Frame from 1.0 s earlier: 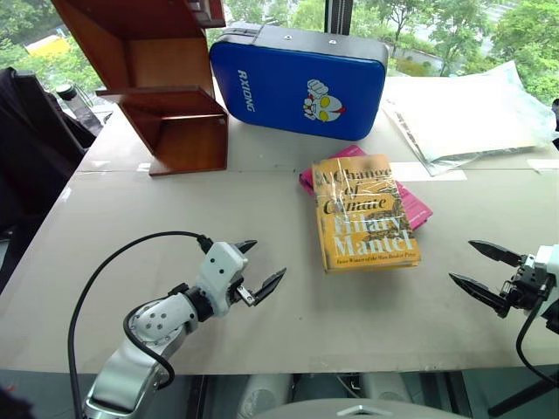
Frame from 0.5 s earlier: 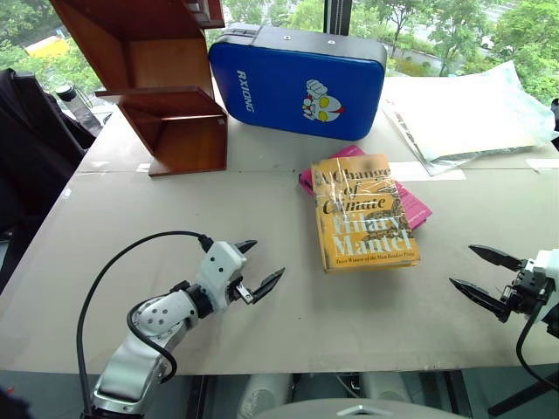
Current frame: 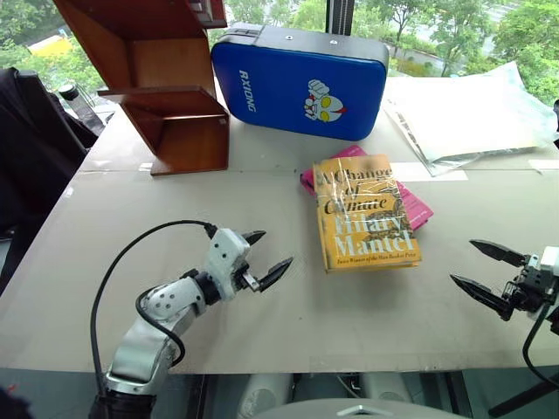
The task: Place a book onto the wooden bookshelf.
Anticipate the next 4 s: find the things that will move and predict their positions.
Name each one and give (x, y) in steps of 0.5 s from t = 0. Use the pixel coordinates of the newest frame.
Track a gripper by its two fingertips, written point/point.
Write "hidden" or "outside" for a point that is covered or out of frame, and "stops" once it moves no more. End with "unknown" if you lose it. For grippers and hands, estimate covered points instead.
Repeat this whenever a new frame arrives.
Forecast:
orange paperback book: (364, 212) (364, 212) (364, 210) (361, 134) (242, 29) (167, 31) (149, 69) (159, 75) (150, 80)
left gripper: (266, 232)/(293, 258) (314, 229)/(319, 220) (352, 228)/(360, 215) (349, 178)/(356, 167) (229, 36)/(236, 44) (163, 30)/(168, 43) (153, 67)/(158, 84) (168, 92)/(185, 124) (260, 188)/(285, 212)
right gripper: (469, 241)/(450, 275) (469, 229)/(454, 271) (477, 232)/(459, 275) (481, 222)/(461, 265) (476, 152)/(460, 193) (465, 114)/(463, 155) (460, 120)/(457, 160) (461, 169)/(450, 204) (466, 237)/(443, 266)

